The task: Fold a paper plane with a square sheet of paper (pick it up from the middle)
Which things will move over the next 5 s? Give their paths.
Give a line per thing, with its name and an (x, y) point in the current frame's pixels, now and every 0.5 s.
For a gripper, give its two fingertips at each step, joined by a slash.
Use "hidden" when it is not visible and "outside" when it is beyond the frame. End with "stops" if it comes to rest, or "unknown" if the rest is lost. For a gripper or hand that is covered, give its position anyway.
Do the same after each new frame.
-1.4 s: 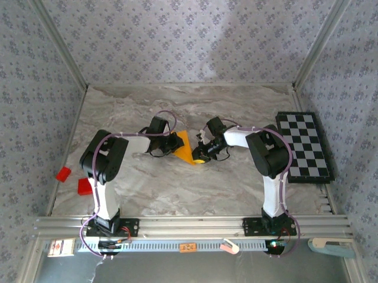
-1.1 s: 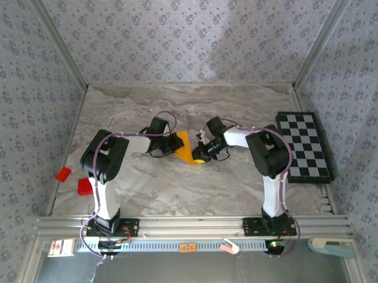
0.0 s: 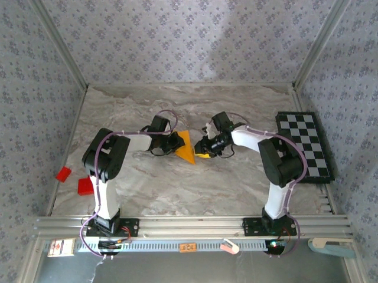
robot's right gripper: (195, 154)/(199, 156) (187, 150)/(189, 151) (188, 155)/(189, 155) (188, 156)/(190, 156) (189, 156)/(191, 156) (190, 157)/(192, 157) (190, 157)/(192, 157) (191, 157)/(193, 157) (191, 159)/(193, 160) stops

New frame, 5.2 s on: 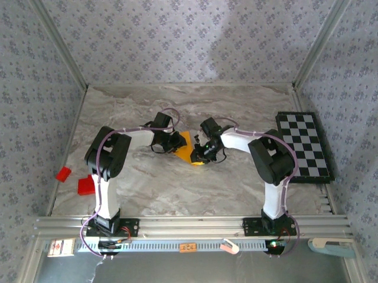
robot's left gripper: (184, 148)/(186, 146) (184, 148)/(186, 146) (184, 148)/(186, 146) (184, 148)/(186, 146) (184, 146)/(187, 144) (181, 142)/(184, 141) (180, 140)/(183, 139) (170, 127)/(173, 126) (172, 124)/(175, 122) (181, 142)/(182, 142) (180, 145)/(181, 144)
robot's right gripper: (192, 163)/(194, 163) (193, 165)/(195, 165) (188, 152)/(190, 152) (190, 158)/(191, 158) (191, 158)/(192, 158) (191, 159)/(192, 159) (192, 160)/(193, 160) (192, 159)/(193, 159) (192, 160)/(193, 160) (192, 160)/(193, 160) (189, 158)/(190, 158)

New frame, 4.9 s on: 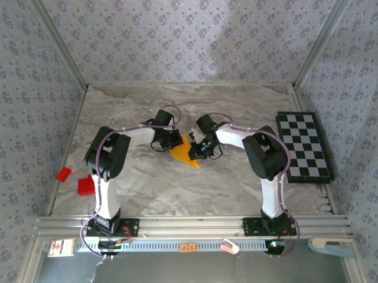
orange folded paper plane: (182, 149) (182, 149) (183, 149) (183, 149) (183, 149) (182, 149) (181, 149) (180, 149) (180, 148) (181, 138) (182, 123)
robot's left gripper: (180, 145)/(181, 144) (180, 145)/(181, 144) (181, 143)/(184, 142) (179, 147)/(181, 146) (179, 147)/(180, 147) (179, 147)/(180, 147) (178, 141)/(182, 138) (153, 138)/(162, 130) (154, 149)/(162, 139) (159, 140)/(166, 131) (172, 131)/(178, 123)
robot's right gripper: (190, 160)/(191, 160) (185, 153)/(186, 153) (186, 155)/(187, 155) (187, 155)/(187, 155) (194, 161)/(194, 161) (200, 169)/(201, 169) (197, 152)/(202, 153) (187, 142)/(192, 143) (185, 142)/(186, 143) (185, 133)/(186, 133) (186, 115)/(186, 115)

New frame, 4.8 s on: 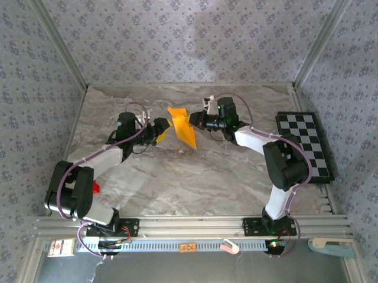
orange folded paper plane: (184, 125) (179, 120) (177, 117) (177, 117) (175, 118) (164, 121) (159, 128) (155, 134) (153, 134) stops
robot's left gripper: (166, 134)/(172, 125) (178, 126)/(182, 119) (180, 120)/(182, 117) (180, 119)/(181, 118) (179, 123)/(179, 123) (165, 123)/(166, 123) (156, 136)/(157, 137) (159, 139)/(162, 140) (163, 142)/(168, 143) (178, 146)/(185, 146) (171, 141)/(178, 140)
robot's right gripper: (187, 119)/(187, 119) (185, 111)/(185, 111) (185, 107)/(185, 107) (186, 108)/(186, 108) (189, 109)/(190, 113) (205, 115)/(212, 119) (212, 122)/(220, 125) (213, 123)/(221, 126) stops

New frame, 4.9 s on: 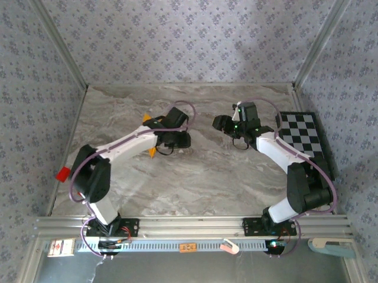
orange folded paper plane: (151, 134) (151, 134) (150, 134) (150, 134) (152, 134) (154, 134) (157, 133) (163, 131) (166, 133) (169, 139) (169, 142)
robot's left gripper: (181, 144)/(187, 143) (136, 142)/(147, 135) (140, 141)/(147, 136) (148, 136)/(154, 132) (153, 134)/(156, 132) (156, 137)/(159, 135) (159, 133)/(160, 133) (169, 132)/(170, 132) (173, 137)/(174, 137) (170, 142)/(171, 144) (169, 143)/(174, 146)
robot's right gripper: (214, 123)/(223, 127) (205, 127)/(214, 131) (190, 127)/(200, 129) (186, 132)/(196, 133) (187, 132)/(196, 133) (187, 132)/(196, 133) (189, 132)/(199, 133) (201, 129)/(210, 132) (222, 135)/(229, 141) stops

